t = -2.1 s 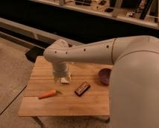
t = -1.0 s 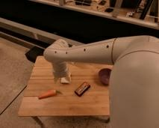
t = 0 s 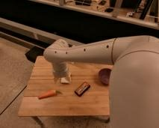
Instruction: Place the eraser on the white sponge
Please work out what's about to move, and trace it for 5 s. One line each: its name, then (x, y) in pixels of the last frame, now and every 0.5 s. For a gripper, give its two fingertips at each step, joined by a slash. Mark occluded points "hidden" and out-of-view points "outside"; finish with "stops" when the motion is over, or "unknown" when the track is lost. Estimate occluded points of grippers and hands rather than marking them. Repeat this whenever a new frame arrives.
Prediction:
robot's right gripper: (56, 84)/(71, 83) (56, 84)/(71, 83) (56, 84)/(71, 83) (56, 84)/(71, 83) (56, 84)/(71, 83) (56, 84)/(71, 83) (56, 84)/(71, 83) (57, 83)/(72, 82) (65, 83)/(79, 85) (71, 89)/(84, 92) (74, 88)/(86, 92)

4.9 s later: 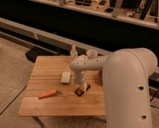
black eraser with orange label: (82, 89) (82, 89) (82, 89) (82, 89) (81, 88) (77, 81) (72, 73) (70, 73) (68, 74) (66, 76) (65, 76)
robot's right gripper: (73, 88)/(86, 92) (75, 89)/(87, 93) (78, 88)/(89, 93) (81, 90)/(86, 92) (82, 89)/(83, 89) (78, 82)/(79, 82) (73, 73)/(74, 73) (68, 70)/(68, 70) (66, 73)/(67, 73) (66, 77)/(67, 77) (65, 77)/(67, 77)

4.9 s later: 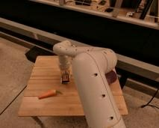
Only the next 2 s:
robot's right gripper: (65, 77)/(66, 77) (62, 79)/(70, 77) (59, 79)/(73, 76) (59, 78)/(73, 76) (59, 75)/(74, 73)

